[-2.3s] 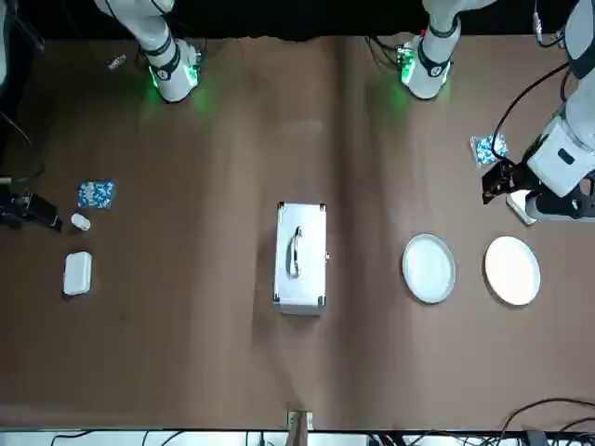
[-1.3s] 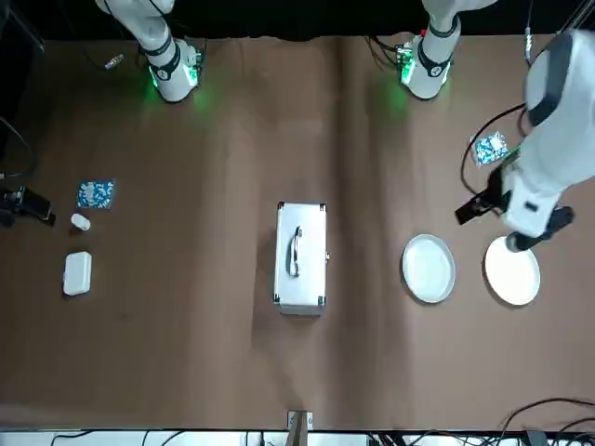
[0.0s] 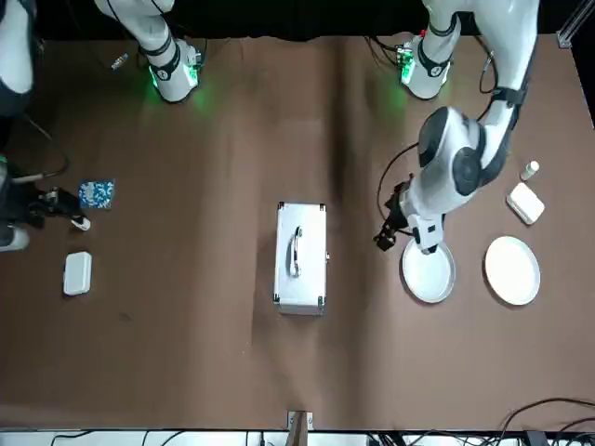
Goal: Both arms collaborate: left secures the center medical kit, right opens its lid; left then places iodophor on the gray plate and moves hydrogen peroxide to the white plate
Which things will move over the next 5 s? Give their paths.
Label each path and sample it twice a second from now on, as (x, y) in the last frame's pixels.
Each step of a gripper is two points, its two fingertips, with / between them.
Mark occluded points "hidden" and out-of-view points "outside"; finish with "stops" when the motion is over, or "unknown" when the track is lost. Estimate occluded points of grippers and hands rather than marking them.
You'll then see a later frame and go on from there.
left gripper: (85, 216)/(81, 224) (113, 217)/(110, 224) (137, 223)/(134, 231) (166, 231)/(163, 240) (205, 235)/(202, 246) (248, 237)/(245, 251) (286, 235)/(282, 252) (302, 230)/(291, 245) (307, 231)/(291, 243) (308, 235)/(291, 243) (305, 242)/(289, 245)
right gripper: (376, 240)/(383, 250) (353, 255)/(362, 264) (338, 259)/(347, 268) (331, 262)/(339, 270) (329, 262)/(335, 271) stops

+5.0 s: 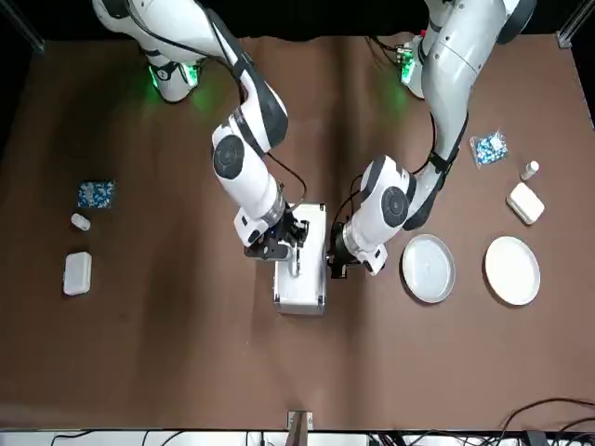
silver medical kit lid with handle: (300, 254) (300, 254) (299, 254) (296, 251) (286, 248) (270, 243) (264, 242) stops
left gripper: (305, 242)/(289, 245) (300, 246)/(292, 247) (299, 247)/(293, 248) (293, 244)/(288, 245) (279, 237)/(275, 240) (261, 234)/(258, 239) (254, 235)/(252, 241) (251, 237)/(249, 243) (245, 244)/(243, 251) (243, 248)/(241, 257) (246, 243)/(244, 251)
right gripper: (327, 257)/(331, 269) (327, 257)/(331, 269) (327, 257)/(331, 269) (327, 257)/(331, 269) (327, 257)/(331, 269) (327, 257)/(331, 269) (327, 257)/(331, 269) (327, 257)/(331, 269) (327, 257)/(331, 269) (331, 264)/(335, 272) (344, 259)/(349, 268)

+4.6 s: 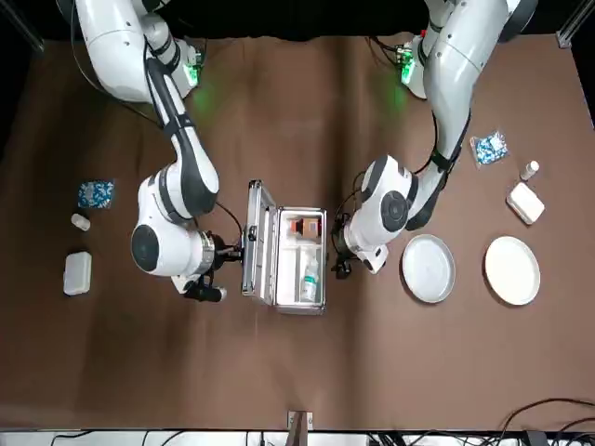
left gripper: (243, 249)/(241, 257) (246, 242)/(244, 250) (242, 239)/(240, 245) (206, 245)/(205, 252) (161, 244)/(160, 251) (116, 243)/(115, 250) (77, 222)/(75, 230) (53, 180)/(51, 188) (60, 171)/(57, 178) (68, 177)/(64, 185) (72, 176)/(68, 184)
right gripper: (332, 266)/(337, 273) (346, 258)/(351, 266) (340, 251)/(345, 259) (315, 223)/(319, 236) (310, 223)/(312, 238) (305, 222)/(305, 240) (302, 221)/(300, 241) (300, 220)/(298, 241) stops

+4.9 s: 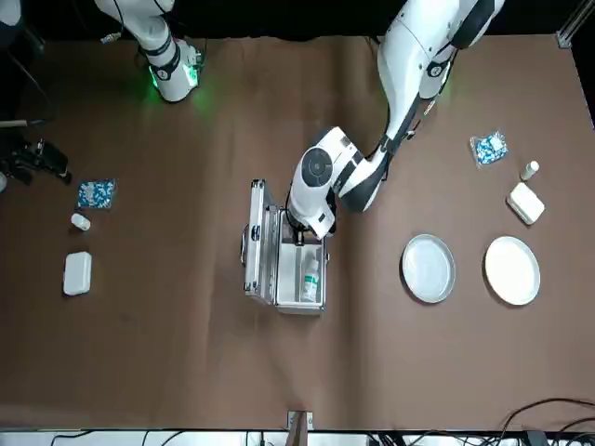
brown iodophor bottle with orange cap: hidden hidden (309, 234) (316, 247) (342, 262) (387, 272) (408, 269) (425, 263) (435, 265) (439, 265) (442, 263)
left gripper: (72, 177)/(68, 184) (72, 176)/(68, 183) (73, 176)/(69, 183) (73, 174)/(70, 181) (75, 173)/(72, 180) (76, 172)/(72, 179) (79, 172)/(75, 179) (91, 173)/(87, 181) (103, 180)/(99, 187) (93, 180)/(89, 188) (76, 178)/(72, 186)
right gripper: (301, 221)/(299, 236) (301, 221)/(299, 236) (301, 228)/(299, 242) (310, 241)/(309, 256) (337, 253)/(338, 269) (383, 262)/(382, 280) (406, 256)/(406, 276) (423, 249)/(423, 270) (433, 251)/(432, 271) (438, 250)/(436, 269) (442, 248)/(440, 267)

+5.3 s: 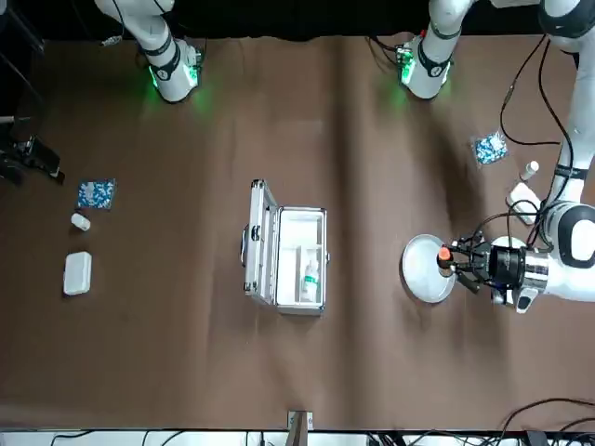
brown iodophor bottle with orange cap: (444, 262) (440, 257) (434, 253) (433, 253) stops
right gripper: (444, 247)/(442, 265) (442, 243)/(439, 259) (437, 239)/(434, 254) (435, 239)/(433, 255) (433, 241)/(430, 256) (434, 238)/(434, 267) (446, 238)/(446, 273) (416, 235)/(420, 264) (370, 232)/(379, 250) (320, 198)/(335, 209) (316, 197)/(334, 207)

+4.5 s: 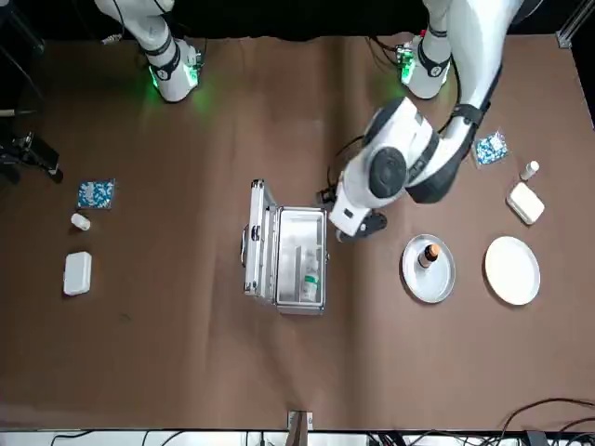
right gripper: (317, 196)/(333, 206) (316, 198)/(334, 207) (313, 203)/(334, 212) (305, 232)/(327, 240) (301, 256)/(324, 261) (301, 263)/(322, 268) (302, 266)/(321, 270) (304, 269)/(320, 272) (307, 272)/(321, 275) stops

